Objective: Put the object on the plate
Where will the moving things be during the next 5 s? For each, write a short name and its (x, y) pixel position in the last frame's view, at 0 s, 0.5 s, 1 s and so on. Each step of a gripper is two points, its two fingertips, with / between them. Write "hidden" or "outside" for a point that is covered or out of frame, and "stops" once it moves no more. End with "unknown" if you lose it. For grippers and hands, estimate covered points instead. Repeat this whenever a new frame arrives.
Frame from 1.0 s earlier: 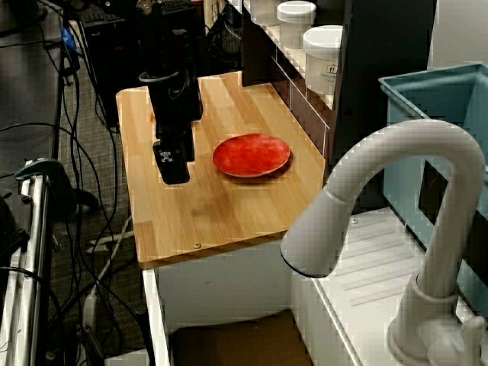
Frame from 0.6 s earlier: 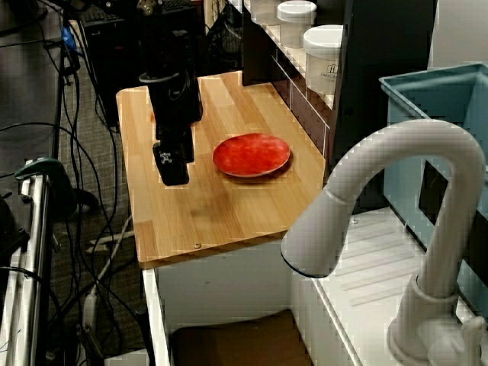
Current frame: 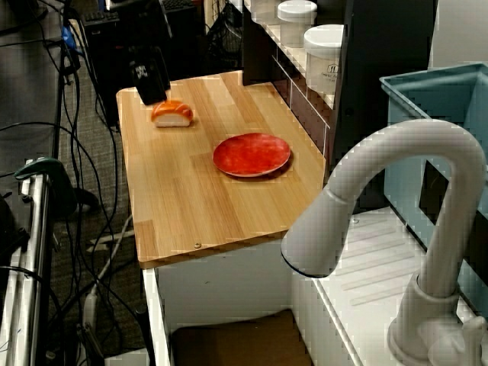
orange and white salmon sushi toy: (172, 114) (172, 114) (172, 114) (172, 114) (173, 116) (173, 118) (176, 131) (193, 128) (234, 141) (245, 144) (242, 153)
black robot gripper: (156, 102)/(161, 88) (159, 100)/(163, 86) (159, 98)/(164, 84) (161, 109)/(164, 93) (167, 122)/(170, 104) (169, 131)/(171, 116) (171, 141)/(174, 127) (186, 140)/(189, 125) (230, 153)/(232, 138) (242, 154)/(243, 139) (242, 153)/(243, 133)

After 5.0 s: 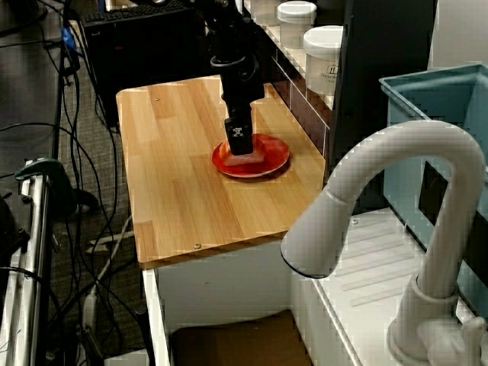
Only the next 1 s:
black robot gripper: (242, 153)/(243, 133) (236, 142)/(238, 123) (234, 139)/(236, 120)

